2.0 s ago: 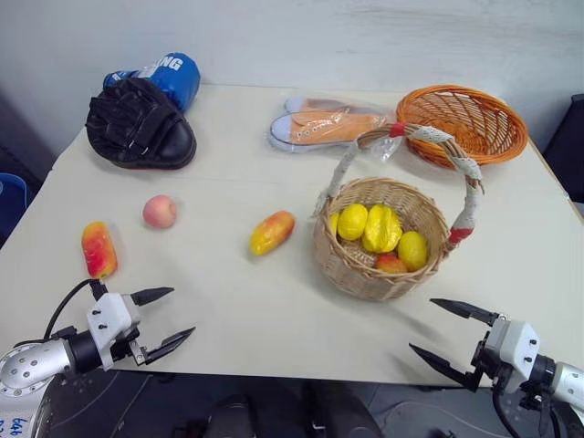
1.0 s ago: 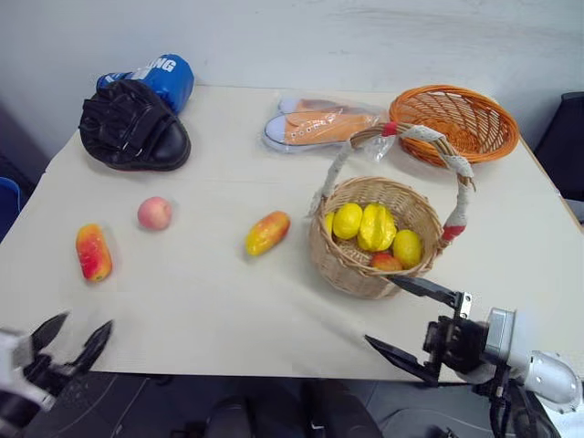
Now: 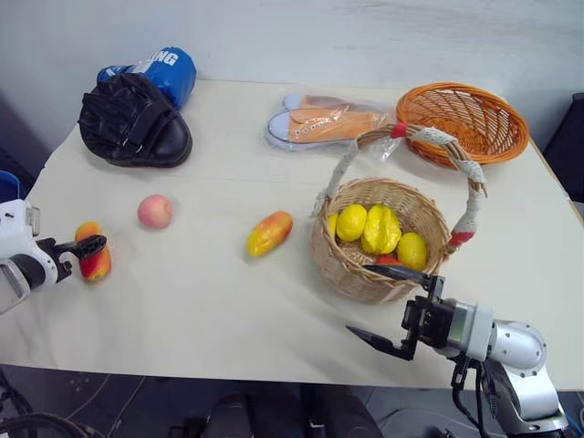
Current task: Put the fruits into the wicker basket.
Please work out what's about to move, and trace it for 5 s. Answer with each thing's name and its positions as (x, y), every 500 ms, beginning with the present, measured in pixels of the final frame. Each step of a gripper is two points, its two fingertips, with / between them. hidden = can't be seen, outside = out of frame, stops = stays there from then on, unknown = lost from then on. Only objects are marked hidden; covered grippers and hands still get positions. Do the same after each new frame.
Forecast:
red-orange mango: (92, 251) (104, 249) (255, 226) (370, 217) (392, 246) (382, 251) (389, 254) stops
pink peach: (155, 212) (156, 211) (169, 207) (161, 211) (163, 210) (169, 208) (174, 207) (171, 206) (216, 205) (330, 203) (373, 211)
yellow-orange mango: (270, 234) (269, 233) (277, 233) (273, 233) (274, 233) (279, 232) (284, 231) stops
wicker basket with handle: (381, 236) (380, 235) (388, 237) (383, 235) (385, 235) (389, 237) (395, 239) stops
left gripper: (99, 243)/(107, 239) (111, 247)/(122, 245) (258, 217)/(265, 243) (354, 189)/(364, 227) (285, 200)/(306, 237) (115, 231)/(150, 248) (81, 225)/(120, 232) (163, 187)/(189, 199) (229, 194)/(245, 214) (349, 188)/(360, 223) (399, 180)/(408, 222)
right gripper: (362, 266)/(346, 326) (368, 257)/(346, 314) (449, 255)/(405, 294) (471, 272)/(418, 302) (433, 262)/(388, 303) (384, 253)/(352, 305) (363, 245)/(336, 298) (369, 238)/(340, 288) (400, 240)/(364, 286) (454, 253)/(406, 288) (483, 266)/(429, 293)

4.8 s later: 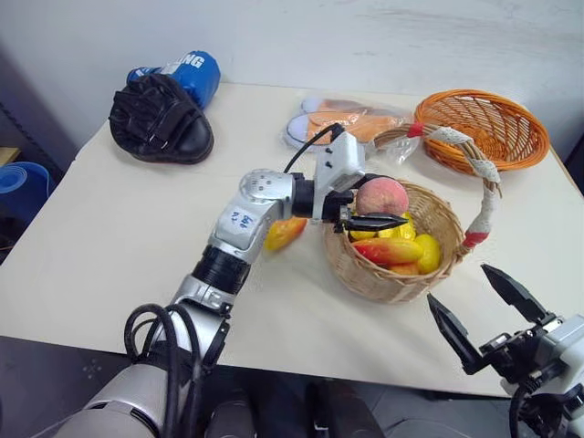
red-orange mango: (388, 251) (391, 251) (395, 253) (399, 255) (388, 251) (391, 251) (390, 250) (389, 249) (388, 248) (397, 250) (405, 252)
pink peach: (381, 200) (361, 227) (364, 227) (367, 227) (357, 224) (359, 224) (359, 224) (359, 224) (359, 224) (368, 222) (377, 220)
yellow-orange mango: (285, 230) (286, 230) (290, 230) (293, 230) (284, 230) (290, 228) (333, 239) (376, 250) (411, 259) (406, 259) (401, 258)
wicker basket with handle: (395, 237) (396, 237) (401, 239) (405, 241) (394, 237) (397, 237) (397, 237) (397, 237) (397, 237) (406, 240) (414, 242)
left gripper: (400, 182)/(408, 221) (398, 178)/(407, 224) (246, 208)/(265, 244) (156, 224)/(180, 254) (278, 200)/(293, 229) (291, 219)/(304, 242) (298, 208)/(306, 239) (305, 196)/(309, 237) (281, 187)/(283, 236) (280, 204)/(281, 254) (279, 222)/(279, 272)
right gripper: (481, 265)/(428, 293) (486, 269)/(432, 293) (438, 262)/(394, 299) (399, 253)/(363, 301) (425, 263)/(386, 305) (437, 264)/(391, 304) (470, 279)/(420, 311) (503, 294)/(450, 319) (533, 279)/(479, 303) (505, 255)/(472, 271) (477, 231)/(466, 238)

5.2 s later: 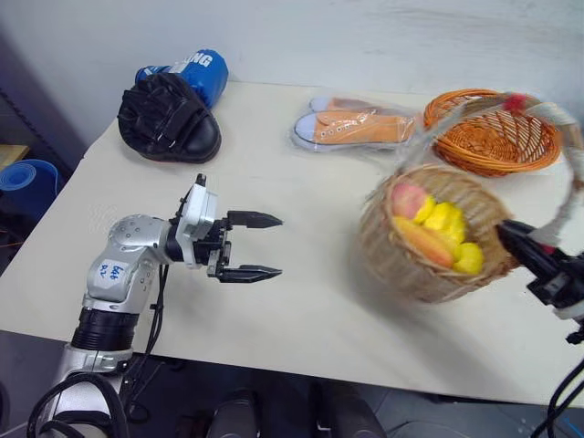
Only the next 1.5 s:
red-orange mango: (429, 238) (507, 230) (537, 224) (527, 224)
pink peach: (408, 202) (498, 197) (535, 194) (527, 193)
yellow-orange mango: (422, 242) (499, 227) (526, 217) (516, 215)
wicker basket with handle: (442, 228) (515, 228) (543, 226) (535, 224)
left gripper: (283, 223)/(282, 271) (291, 219)/(290, 266) (278, 226)/(279, 272) (249, 243)/(251, 287)
right gripper: (503, 221)/(496, 226) outside outside (582, 297)/(552, 334)

